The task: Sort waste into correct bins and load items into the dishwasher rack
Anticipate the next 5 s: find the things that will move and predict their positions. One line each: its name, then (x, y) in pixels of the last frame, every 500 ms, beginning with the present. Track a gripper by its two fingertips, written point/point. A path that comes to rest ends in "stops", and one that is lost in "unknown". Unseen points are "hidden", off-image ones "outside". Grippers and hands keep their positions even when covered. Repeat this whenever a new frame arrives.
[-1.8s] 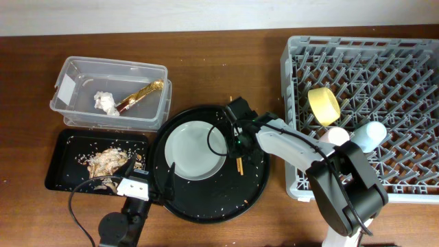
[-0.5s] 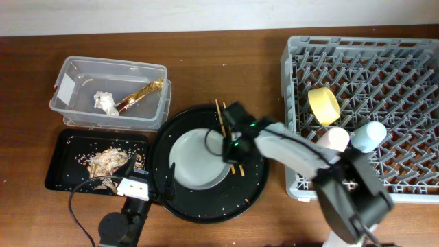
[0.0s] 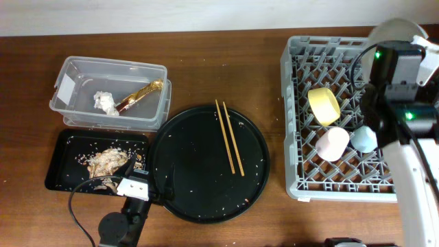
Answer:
pale grey plate: (396, 51) (368, 95) stops
wooden chopstick: (233, 139) (233, 139) (233, 139) (248, 125) (268, 113) (284, 109) (298, 106) stops
wooden chopstick: (225, 137) (225, 137) (225, 137) (225, 137) (217, 147) (204, 164) (195, 177) (202, 171) (245, 142) (298, 108) (298, 108)
robot's right gripper: (424, 81)/(424, 81) (370, 93)/(380, 91) (236, 134)/(245, 132) (241, 145)/(242, 145) (301, 111)/(305, 111) (226, 131)/(244, 127) (213, 165)/(220, 160) (211, 179)/(211, 178) (289, 95)/(289, 95) (272, 108)/(301, 102) (311, 143)/(355, 128)

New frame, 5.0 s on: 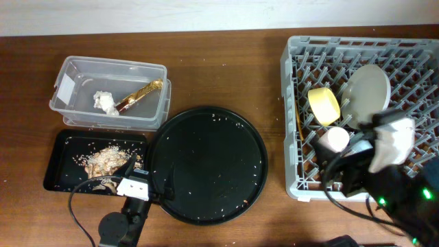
robot's right gripper: (311, 143)/(355, 128) (299, 155)/(333, 149) stops

